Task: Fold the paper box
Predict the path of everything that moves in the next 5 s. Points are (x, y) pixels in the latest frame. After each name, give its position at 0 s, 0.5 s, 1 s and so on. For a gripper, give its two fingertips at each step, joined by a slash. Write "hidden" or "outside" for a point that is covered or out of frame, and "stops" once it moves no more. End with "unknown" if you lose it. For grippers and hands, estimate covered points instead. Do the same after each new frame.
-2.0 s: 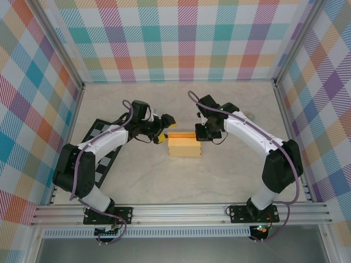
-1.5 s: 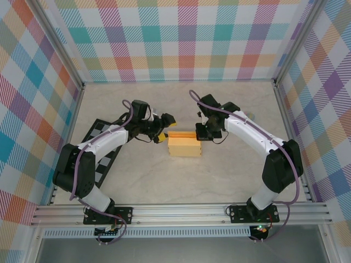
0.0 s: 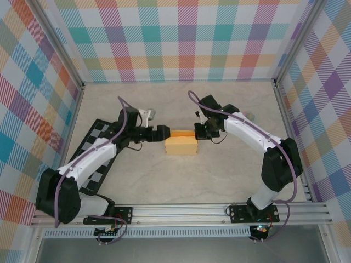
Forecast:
robot's left gripper: (158, 133)/(171, 133) (159, 135)/(169, 150) (166, 138)/(173, 153) (166, 134)/(173, 150) (164, 135)/(171, 152) (170, 137)/(174, 150) (172, 141)/(174, 151) (173, 139)/(177, 150) (176, 143)/(179, 154) (173, 143)/(178, 156) (173, 145)/(177, 156)
robot's right gripper: (198, 138)/(198, 138) (199, 136)/(199, 136) (198, 137)/(198, 137) (200, 136)/(200, 136) (199, 137)/(199, 137) (198, 137)/(198, 137) (198, 137)/(199, 137) (200, 138)/(205, 136) (196, 141)/(201, 137) (199, 130)/(208, 139) (192, 133)/(200, 147)

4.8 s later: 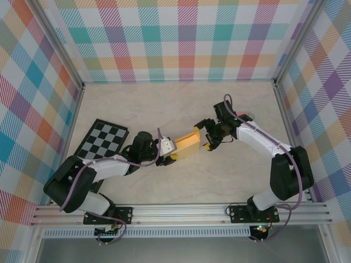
orange paper box: (185, 145) (186, 145) (185, 143) (182, 140) (183, 137) (186, 133) (189, 130) (194, 130) (200, 132) (202, 132) (203, 133)
robot's left gripper: (173, 144)/(177, 156) (175, 145)/(179, 155) (174, 142)/(179, 155) (160, 133)/(168, 144) (154, 118)/(168, 120) (162, 130)/(177, 133) (168, 133)/(181, 143) (174, 131)/(184, 147) (187, 131)/(193, 143) (189, 134)/(193, 143) (191, 135)/(194, 142)
robot's right gripper: (195, 131)/(203, 145) (191, 133)/(197, 145) (192, 132)/(196, 141) (189, 127)/(194, 135) (189, 125)/(194, 132) (195, 125)/(199, 133) (196, 119)/(200, 127) (204, 124)/(208, 131) (206, 124)/(211, 131) (208, 125)/(213, 133) (208, 122)/(215, 134)

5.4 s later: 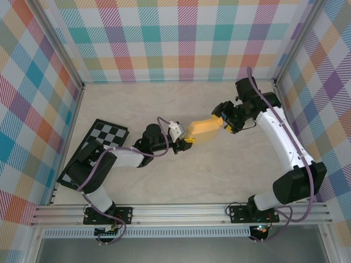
orange paper box: (205, 131) (208, 134) (209, 136) (210, 138) (211, 140) (209, 134) (206, 127) stops
robot's left gripper: (191, 132)/(194, 139) (195, 133)/(197, 141) (196, 137)/(197, 144) (196, 137)/(197, 145) (197, 137)/(197, 145) (196, 133)/(197, 140) (195, 127)/(197, 134) stops
robot's right gripper: (214, 117)/(225, 127) (213, 127)/(217, 112) (203, 129)/(201, 119) (200, 132)/(198, 126) (202, 135)/(198, 124) (200, 113)/(206, 103) (198, 120)/(202, 120) (194, 119)/(198, 118) (194, 118)/(199, 118) (194, 118)/(196, 118) (194, 120)/(195, 120)

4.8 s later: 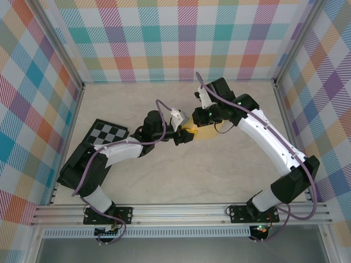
robot's right gripper: (194, 120)/(194, 119) (194, 121)/(194, 120) (193, 123)/(196, 122) (212, 116)/(218, 115) (229, 109)/(236, 109) (227, 110)/(234, 110) (224, 112)/(232, 111) (223, 113)/(228, 112) (226, 114)/(228, 114) (226, 119)/(233, 118) (228, 139)/(234, 121)

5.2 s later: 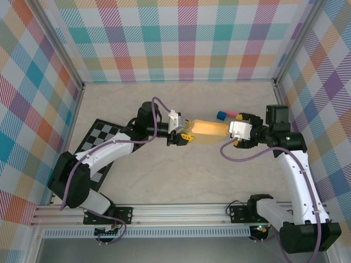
orange paper box: (208, 132) (208, 136) (208, 136) (208, 137) (209, 137) (209, 135) (207, 137) (206, 142) (209, 147) (211, 151) (211, 150)
robot's left gripper: (193, 129)/(193, 138) (193, 132)/(193, 141) (193, 131)/(193, 140) (194, 132)/(194, 140) (195, 131)/(195, 139) (195, 126)/(196, 134) (196, 138)/(196, 146) (197, 138)/(198, 146) (193, 141)/(194, 150) (182, 133)/(187, 141) (181, 134)/(187, 140)
robot's right gripper: (234, 138)/(237, 120) (232, 135)/(232, 123) (229, 138)/(228, 130) (228, 138)/(228, 133) (229, 141)/(229, 132) (223, 132)/(228, 116) (212, 144)/(213, 124) (208, 148)/(208, 134) (209, 147)/(209, 139) (209, 151)/(210, 143) (207, 151)/(210, 141)

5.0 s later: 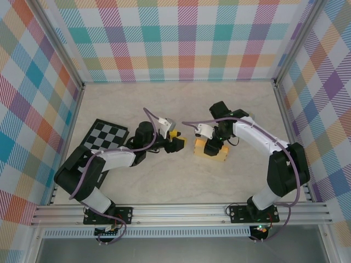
robot's left gripper: (181, 134)/(187, 140) (187, 136)/(192, 142) (187, 136)/(193, 142) (183, 134)/(189, 139) (184, 133)/(191, 138) (185, 133)/(191, 138) (188, 135)/(194, 139) (191, 134)/(196, 139) (188, 144)/(191, 156) (196, 149)/(197, 162) (197, 151)/(197, 160)
robot's right gripper: (207, 152)/(210, 141) (208, 147)/(210, 140) (209, 146)/(211, 141) (209, 144)/(210, 140) (208, 143)/(210, 136) (209, 144)/(210, 138) (209, 142)/(210, 139) (209, 142)/(209, 140) (209, 145)/(209, 144) (207, 147)/(207, 146) (208, 149)/(207, 146)

